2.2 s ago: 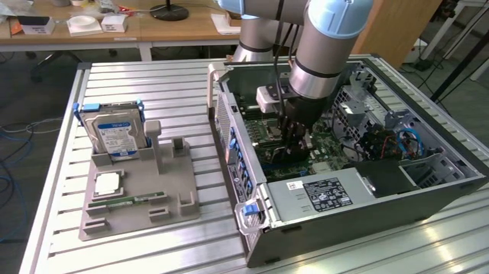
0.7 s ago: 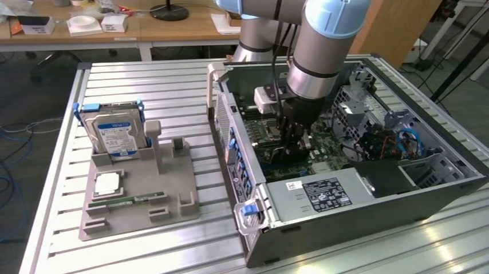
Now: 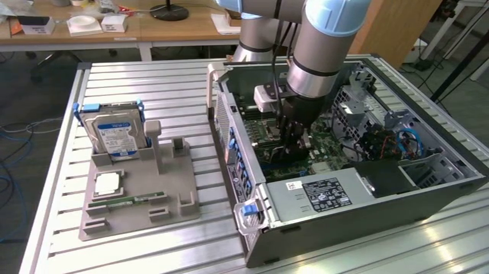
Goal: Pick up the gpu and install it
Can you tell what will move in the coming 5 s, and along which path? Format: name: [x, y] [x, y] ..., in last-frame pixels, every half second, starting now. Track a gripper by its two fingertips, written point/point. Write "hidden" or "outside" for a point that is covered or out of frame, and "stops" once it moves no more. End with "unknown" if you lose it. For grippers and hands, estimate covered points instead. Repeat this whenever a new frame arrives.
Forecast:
gripper: [281, 150]/[284, 156] [281, 151]/[284, 157] [281, 151]/[284, 157] [281, 151]/[284, 158] [280, 146]/[286, 159] [282, 140]/[288, 153] [282, 139]/[288, 152] [284, 143]/[286, 148] stops

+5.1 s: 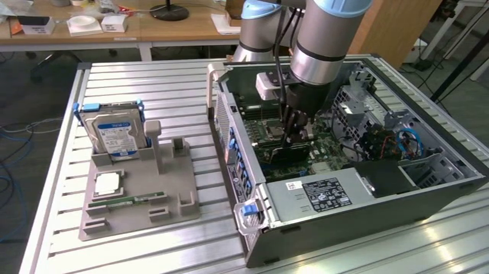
gripper: [285, 145]/[285, 146] [285, 146]/[285, 146] [285, 141]/[285, 141] [282, 140]/[282, 140] [277, 140]/[277, 140] [272, 141]/[272, 141] [268, 141]/[268, 142] [260, 142]/[260, 143] [254, 143]/[254, 143] [251, 143]/[251, 144] [249, 143]/[249, 143]

